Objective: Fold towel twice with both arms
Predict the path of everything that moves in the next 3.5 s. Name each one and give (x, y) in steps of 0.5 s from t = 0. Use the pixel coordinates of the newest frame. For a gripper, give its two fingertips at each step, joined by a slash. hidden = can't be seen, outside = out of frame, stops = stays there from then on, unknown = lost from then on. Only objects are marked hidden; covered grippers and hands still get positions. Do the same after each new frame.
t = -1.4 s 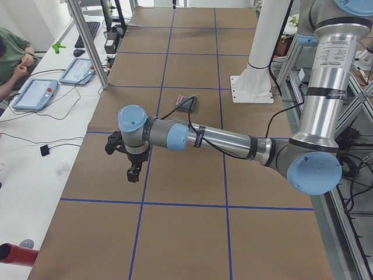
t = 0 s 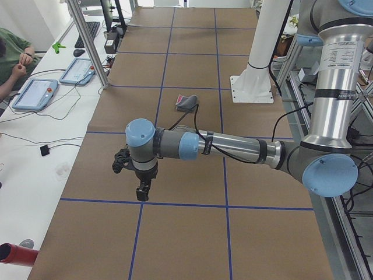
robot's left gripper: (146, 199)/(153, 179) (152, 203)/(159, 183) stops

